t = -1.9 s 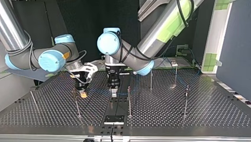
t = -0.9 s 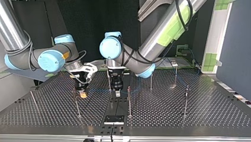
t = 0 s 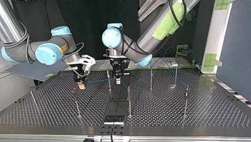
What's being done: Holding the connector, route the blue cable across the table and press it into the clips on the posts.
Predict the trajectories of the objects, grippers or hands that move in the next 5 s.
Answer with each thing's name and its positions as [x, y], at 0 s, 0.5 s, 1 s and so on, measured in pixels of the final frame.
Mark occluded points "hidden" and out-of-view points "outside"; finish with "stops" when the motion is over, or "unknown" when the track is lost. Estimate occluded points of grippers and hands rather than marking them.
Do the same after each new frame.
blue cable with connector: [155, 74] [155, 73] [155, 73] [154, 73] [153, 74] [152, 75] [151, 76] [149, 76] stops
robot's left gripper: [119, 84] [118, 75] [120, 68] [116, 69] [117, 78] [118, 81] [120, 83] [122, 79] [119, 77] [115, 71] [106, 60]
robot's right gripper: [84, 84] [87, 76] [92, 68] [89, 70] [85, 71] [83, 74] [78, 78] [76, 79] [76, 79] [74, 79] [73, 78]

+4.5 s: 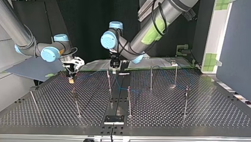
robot's left gripper: [115, 71] [106, 60] [97, 54] [99, 59] [97, 59] [92, 66] [97, 70] [100, 74] [99, 74] [97, 74] [93, 76]
robot's right gripper: [74, 79] [73, 78] [71, 78] [71, 79] [71, 79] [70, 79] [70, 79] [70, 79] [71, 79] [71, 79] [66, 84]

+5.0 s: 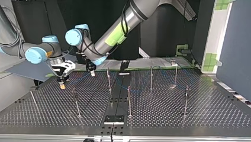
blue cable with connector: [144, 77] [140, 78] [136, 79] [133, 80] [133, 80] [132, 79] [132, 80] stops
robot's left gripper: [93, 76] [88, 79] [86, 90] [91, 94] [86, 90] [82, 82] [84, 88] [90, 97] [91, 99] [90, 95] [91, 89]
robot's right gripper: [66, 84] [61, 89] [53, 92] [50, 96] [52, 95] [50, 95] [50, 95] [49, 97] stops

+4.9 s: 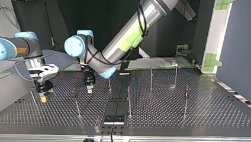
robot's left gripper: [91, 90] [86, 87] [86, 81] [86, 73] [92, 72] [103, 63] [109, 57] [114, 52] [119, 49] [130, 51] [142, 50]

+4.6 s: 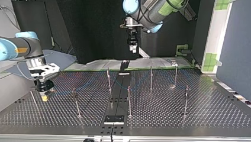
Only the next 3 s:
robot's left gripper: [133, 51] [143, 49] [146, 43] stops

